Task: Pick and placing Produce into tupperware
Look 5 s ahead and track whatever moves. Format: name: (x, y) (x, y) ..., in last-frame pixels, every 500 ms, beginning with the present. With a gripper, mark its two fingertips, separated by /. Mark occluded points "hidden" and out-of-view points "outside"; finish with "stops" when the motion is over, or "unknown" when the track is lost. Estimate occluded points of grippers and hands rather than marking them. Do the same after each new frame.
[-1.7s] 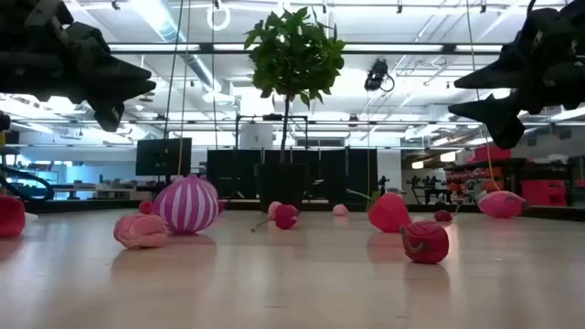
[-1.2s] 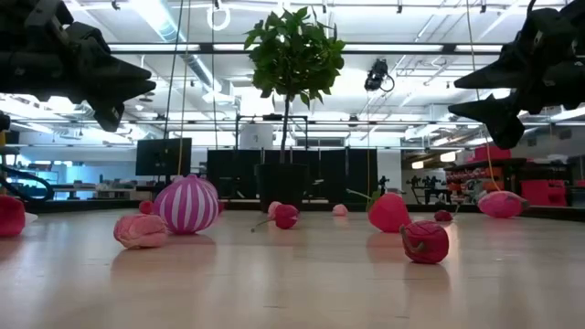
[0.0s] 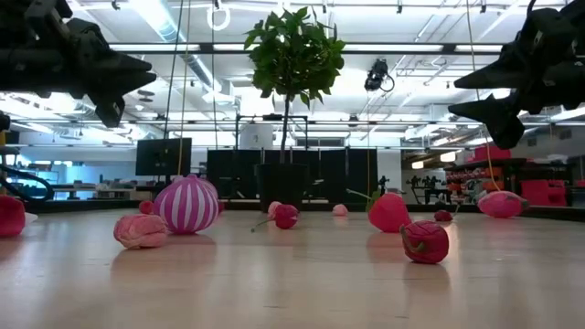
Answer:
robot's left gripper: (156, 80)/(152, 70) outside outside (231, 6)/(232, 2) outside (258, 21)/(260, 19) stops
robot's right gripper: (454, 87)/(449, 111) (454, 87)/(449, 111) (450, 78)/(446, 104) (448, 55)/(444, 84) (445, 63)/(444, 91) (432, 100)/(438, 127) (427, 24)/(431, 59) (492, 124)/(505, 126) (501, 178)/(518, 169) (490, 193)/(510, 184) (484, 216)/(502, 206)

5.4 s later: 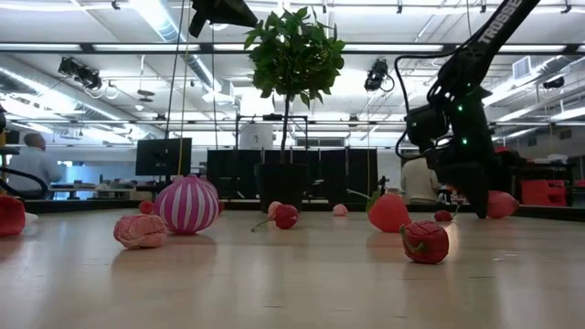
pink dragon fruit: (495, 204) (497, 204) (497, 184) (543, 118) hidden hidden hidden hidden hidden hidden hidden
purple striped onion: (186, 205) (186, 205) (186, 205) (186, 205) (186, 205) (186, 205) (186, 205) (186, 205) (187, 205) (197, 205) (223, 205)
robot's left gripper: (257, 24)/(258, 22) (257, 24)/(258, 22) (257, 24)/(258, 22) (257, 24)/(258, 22) (257, 24)/(258, 22) (257, 24)/(258, 22) (257, 23)/(258, 22) (242, 21)/(243, 16) (187, 82)/(191, 43) (166, 216)/(177, 207) (205, 223)/(217, 210)
robot's right gripper: (487, 218)/(504, 208) (494, 215)/(509, 206) (491, 211)/(510, 209) (527, 92)/(554, 119) outside outside outside outside (484, 70)/(494, 113) (487, 72)/(491, 114) (482, 75)/(486, 115)

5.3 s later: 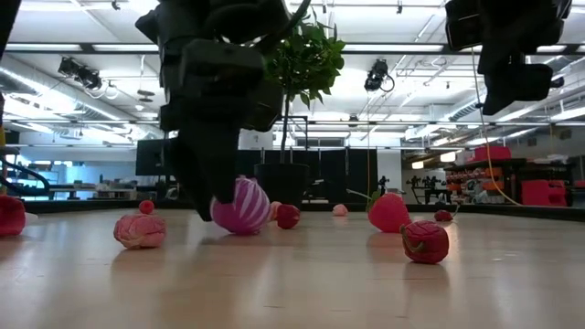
purple striped onion: (240, 206) (250, 206) (256, 206) (279, 194) (314, 174) (349, 154) hidden (581, 210) stops
wrinkled red fruit with long stem: (425, 242) (425, 242) (425, 242) (425, 242) (425, 242) (425, 242) (409, 290) (390, 292) (395, 264) (409, 265) (409, 265)
robot's left gripper: (214, 221)/(232, 205) (228, 218)/(256, 197) (234, 217)/(261, 200) (241, 214)/(265, 199) (251, 211)/(276, 193) (323, 162)/(350, 121) (412, 9)/outside (453, 61)/outside outside (562, 181)/outside (583, 203)/outside
robot's right gripper: (480, 75)/(485, 115) (476, 77)/(481, 115) (476, 77)/(481, 115) (476, 77)/(481, 115) (476, 77)/(482, 115) (492, 81)/(494, 118) (556, 73)/(555, 111) (553, 72)/(549, 110) (551, 70)/(548, 109) (552, 70)/(547, 109) (546, 73)/(542, 110)

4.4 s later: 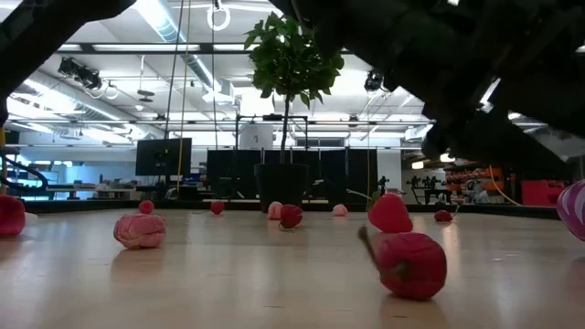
robot's left gripper: (572, 178)/outside (576, 198)/outside outside outside outside outside outside outside outside outside outside
robot's right gripper: (552, 70)/(548, 109) (551, 71)/(546, 109) (542, 75)/(539, 111) (542, 75)/(539, 111) (542, 75)/(539, 111) (545, 77)/(541, 112) outside/(582, 128) outside/(579, 127) (583, 102)/(583, 126) outside outside

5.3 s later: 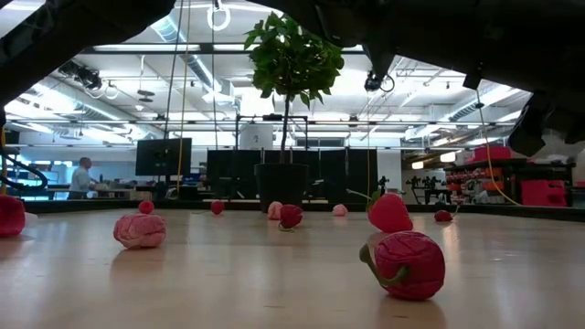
grey-blue plastic container: hidden hidden (580, 208) (572, 203) (567, 199) stops
robot's left gripper: outside outside outside (579, 138)/outside (443, 111)/(473, 76) (359, 153)/(369, 144) (357, 164)/(354, 157) (370, 184)/(365, 181) (368, 204)/(362, 205) stops
robot's right gripper: outside outside outside outside outside outside outside/(569, 53) (571, 15)/(552, 63) (559, 20)/(545, 65) stops

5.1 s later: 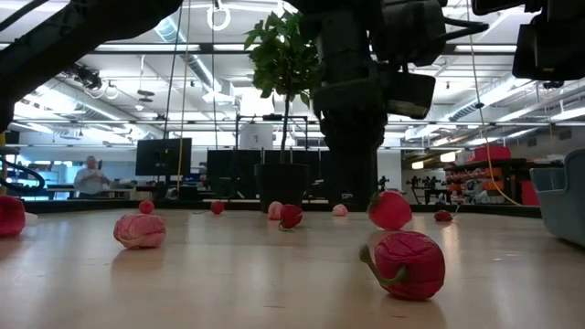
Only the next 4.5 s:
red strawberry with green stem: (389, 210) (464, 132) hidden hidden hidden hidden hidden hidden hidden hidden
robot's left gripper: (363, 205)/(363, 205) (426, 124)/(426, 123) outside outside outside (543, 141)/(550, 138) (449, 158)/(467, 151) (453, 181)/(473, 171) (441, 197)/(459, 194) (450, 222)/(469, 220)
robot's right gripper: (558, 20)/(545, 65) outside outside outside outside outside outside outside (560, 96)/(579, 115) (551, 95)/(571, 114)

